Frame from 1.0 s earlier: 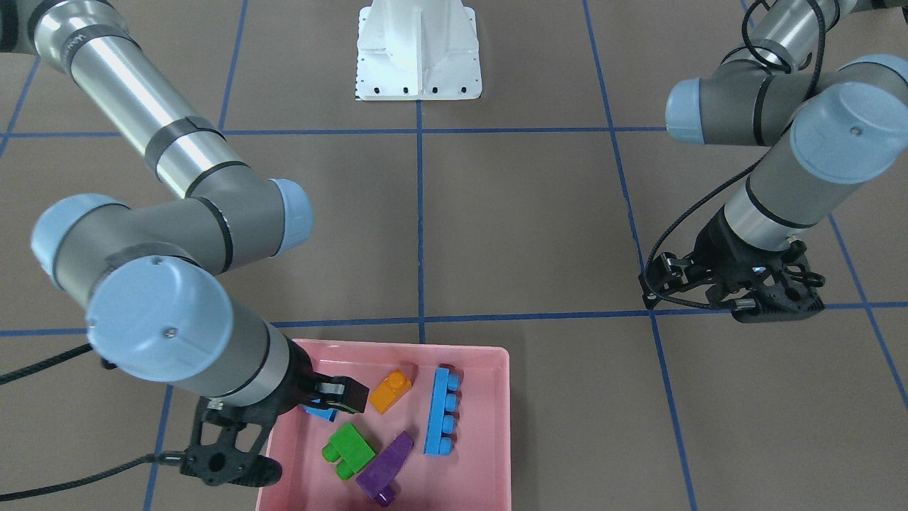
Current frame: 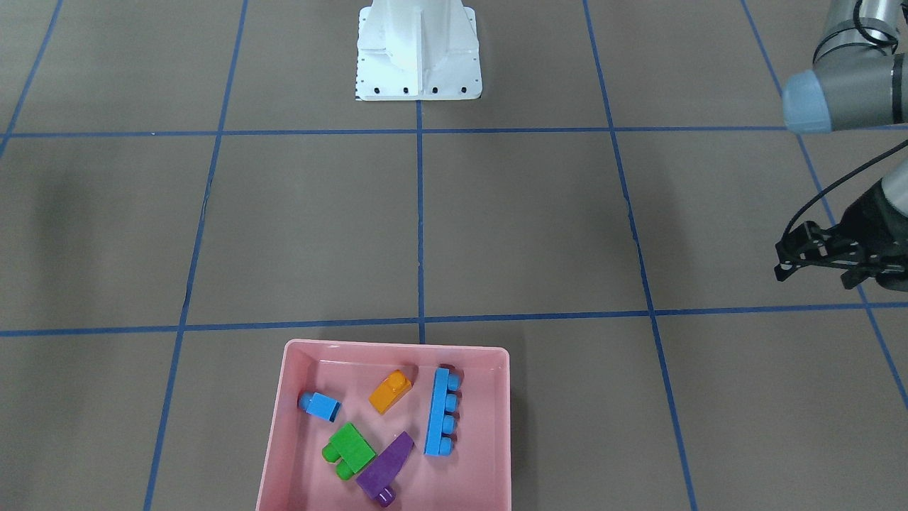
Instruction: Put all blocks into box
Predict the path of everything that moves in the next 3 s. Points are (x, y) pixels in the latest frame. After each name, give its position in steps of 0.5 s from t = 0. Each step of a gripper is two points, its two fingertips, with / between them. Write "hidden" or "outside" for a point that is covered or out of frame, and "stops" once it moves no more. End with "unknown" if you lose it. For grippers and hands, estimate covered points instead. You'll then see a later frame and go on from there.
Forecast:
robot's left gripper: (837, 285)/(775, 278) outside/(878, 242) outside/(896, 209) outside/(904, 198) stops

